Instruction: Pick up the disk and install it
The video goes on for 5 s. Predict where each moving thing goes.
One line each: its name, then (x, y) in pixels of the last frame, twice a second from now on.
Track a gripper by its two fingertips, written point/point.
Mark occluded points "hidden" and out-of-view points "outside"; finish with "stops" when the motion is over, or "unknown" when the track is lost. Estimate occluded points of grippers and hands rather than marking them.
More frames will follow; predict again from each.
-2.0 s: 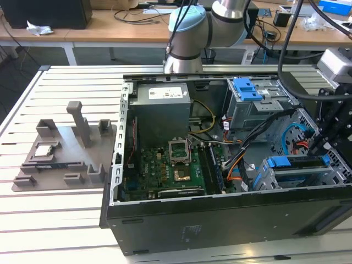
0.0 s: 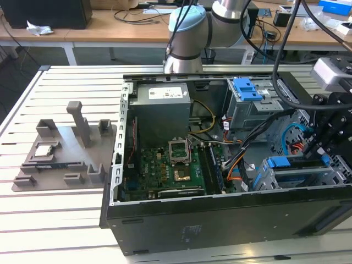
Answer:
black robot gripper: (304, 153)/(307, 157) (308, 149)/(310, 153) (311, 144)/(314, 148) (314, 140)/(317, 144) (320, 130)/(323, 134) (322, 127)/(325, 132) (321, 123)/(327, 135) (318, 124)/(326, 139) (310, 124)/(318, 139) (306, 125)/(314, 140) (305, 128)/(312, 141)

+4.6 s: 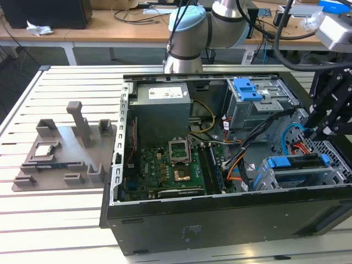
blue SATA cable with black connector: (297, 137) (297, 138) (297, 139) (297, 140) (296, 141) (296, 142) (294, 143) (293, 144) stops
black robot gripper: (305, 125)/(313, 140) (305, 129)/(312, 141) (305, 132)/(311, 143) (305, 136)/(310, 144) (306, 140)/(309, 146) (305, 143)/(307, 149) (303, 147)/(306, 152) (301, 150)/(304, 156) (300, 151)/(303, 157) (299, 152)/(302, 158) (298, 153)/(301, 158)

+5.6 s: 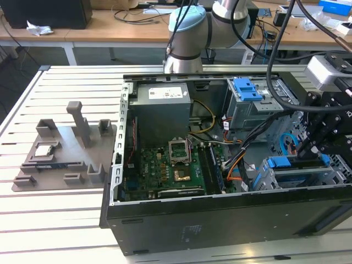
black robot gripper: (297, 152)/(300, 158) (297, 153)/(299, 159) (296, 154)/(299, 160) (297, 154)/(300, 160) (298, 152)/(301, 158) (298, 152)/(301, 157) (298, 152)/(301, 158) (297, 153)/(300, 158) (304, 145)/(307, 150) (310, 136)/(314, 142) (312, 130)/(318, 139)

